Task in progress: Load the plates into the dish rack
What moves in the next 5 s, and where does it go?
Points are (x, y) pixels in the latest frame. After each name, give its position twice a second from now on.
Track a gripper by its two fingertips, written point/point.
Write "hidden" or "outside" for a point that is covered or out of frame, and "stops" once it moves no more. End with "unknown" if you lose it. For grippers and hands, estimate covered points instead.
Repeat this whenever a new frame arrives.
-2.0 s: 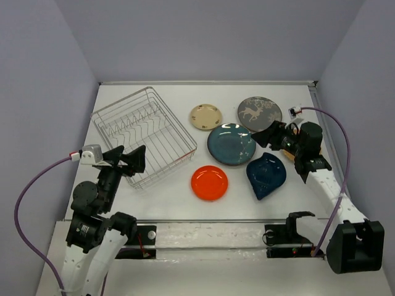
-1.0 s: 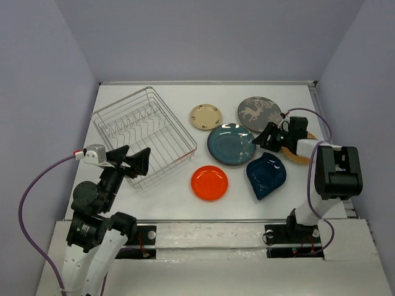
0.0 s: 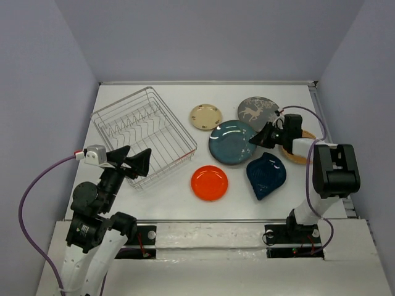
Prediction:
large teal plate: (233, 142) (231, 105) (173, 90) (159, 95) (154, 104) stops
small cream plate: (206, 117) (206, 117) (206, 117) (206, 117) (206, 117) (206, 117) (206, 117) (205, 117) (205, 116) (201, 111) (179, 88)
robot's left gripper: (129, 145)/(149, 148) (125, 146)/(145, 146) (109, 147)/(129, 143) (111, 147)/(132, 144) (110, 148)/(130, 144) (108, 148)/(129, 143) (111, 146)/(132, 141) (113, 144)/(134, 139) (115, 143)/(136, 138) (114, 143)/(135, 139) (100, 148)/(120, 140)
robot's right gripper: (249, 140)/(249, 140) (251, 105)/(251, 105) (192, 85)/(192, 84) (174, 88)/(174, 88) (165, 100)/(165, 100) (160, 104)/(175, 100) (197, 93)/(212, 91) (218, 109)/(226, 113) (216, 120)/(220, 124) (226, 121)/(226, 121) (207, 81)/(207, 81)

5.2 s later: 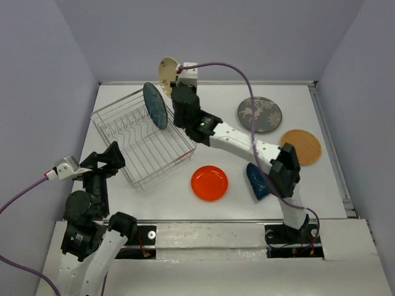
small cream plate: (170, 78) (152, 94) (149, 102) (147, 106) (151, 104) (154, 103) (154, 102) (153, 105) (151, 101) (144, 93) (147, 100)
robot's right gripper: (186, 81)/(186, 81) (162, 97)/(162, 97) (158, 99)/(158, 99) (158, 105)/(158, 105) (165, 100)/(165, 100) (164, 105)/(164, 105) (163, 105)/(163, 105) (162, 105)/(162, 105) (162, 100)/(162, 100) (155, 96)/(155, 96) (158, 106)/(158, 106)

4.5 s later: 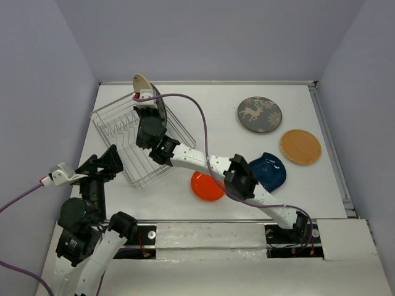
small cream plate: (144, 93) (147, 100) (150, 107) (151, 113) stops
gray plate with deer pattern: (260, 115) (260, 115) (260, 115) (260, 115) (260, 115) (260, 115) (260, 115) (260, 115) (260, 115) (260, 115) (249, 110)
robot's left gripper: (94, 154)/(113, 144) (95, 154)/(113, 145) (95, 154)/(114, 145) (95, 154)/(114, 145) (96, 153)/(115, 145) (107, 149)/(127, 143) (111, 148)/(132, 144) stops
robot's right gripper: (155, 96)/(155, 96) (158, 106)/(158, 106) (160, 107)/(160, 107) (153, 115)/(164, 114) (161, 107)/(176, 104) (269, 120)/(277, 127) (269, 124)/(274, 132) (270, 119)/(277, 130) (272, 126)/(278, 137) (268, 126)/(272, 135) (268, 123)/(268, 126)

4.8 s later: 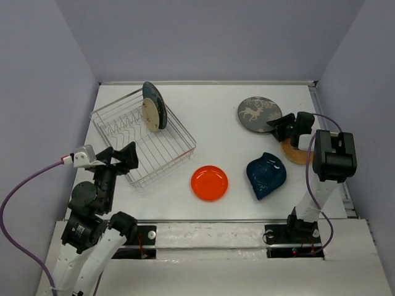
gray plate with deer pattern: (260, 115) (236, 104) (213, 92) (185, 83) (144, 86) (146, 99) (144, 109) stops
robot's left gripper: (111, 146)/(133, 142) (110, 146)/(131, 141) (108, 146)/(130, 141) (105, 146)/(126, 140) (102, 147)/(123, 141) (101, 148)/(121, 142) (100, 148)/(121, 142) (100, 148)/(121, 142) (104, 147)/(125, 142) stops
robot's right gripper: (268, 123)/(270, 130) (269, 122)/(269, 122) (262, 102)/(262, 102) (204, 86)/(204, 86) (160, 86)/(160, 86) (157, 97)/(158, 97) (155, 107)/(155, 107) (150, 112)/(165, 107) (213, 169)/(223, 166) (224, 188)/(232, 188) (224, 182)/(225, 182)

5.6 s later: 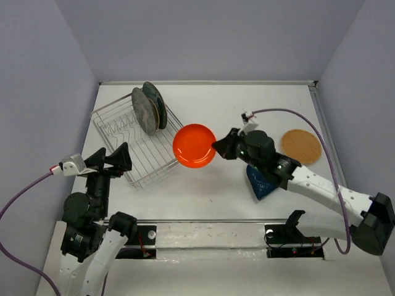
glossy orange plate: (194, 146) (150, 112) (139, 109) (140, 109) hidden hidden hidden (139, 120) stops
robot's left gripper: (103, 147)/(124, 142) (89, 154)/(108, 143) (87, 157)/(105, 145) (87, 157)/(105, 145) (88, 157)/(106, 145) (88, 157)/(106, 145) (87, 157)/(106, 145) (90, 155)/(109, 145) (96, 152)/(115, 145) stops
robot's right gripper: (212, 143)/(212, 143) (161, 98)/(161, 98) (153, 105)/(153, 105) (152, 106)/(152, 106) (150, 108)/(150, 108) (149, 108)/(149, 108) (145, 116)/(152, 114) (156, 127)/(171, 120) (282, 148)/(290, 158) (309, 159)/(313, 173) (299, 156)/(299, 158)

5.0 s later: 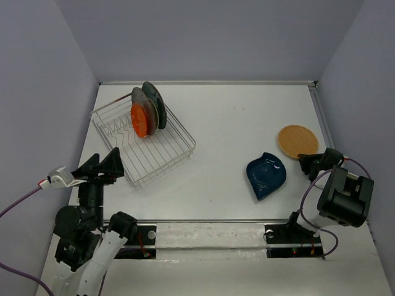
tan woven plate: (298, 142) (302, 128) (195, 73) (124, 93) (122, 107) (122, 112) (122, 114) (126, 111) (128, 116) (126, 124) (127, 123)
robot's left gripper: (97, 153)/(116, 147) (96, 153)/(116, 147) (93, 151)/(113, 142) (87, 157)/(105, 143) (80, 160)/(97, 146) (81, 159)/(98, 146) (81, 159)/(99, 146) (82, 159)/(99, 145) (82, 158)/(100, 145) (82, 158)/(100, 145) (88, 156)/(106, 146)
robot's right gripper: (299, 156)/(299, 158) (306, 140)/(306, 140) (214, 82)/(214, 82) (139, 94)/(139, 94) (134, 114)/(134, 114) (133, 119)/(134, 119) (134, 118)/(135, 118) (138, 115)/(138, 115) (137, 118)/(138, 118) (133, 123)/(145, 120) (247, 136)/(257, 140)

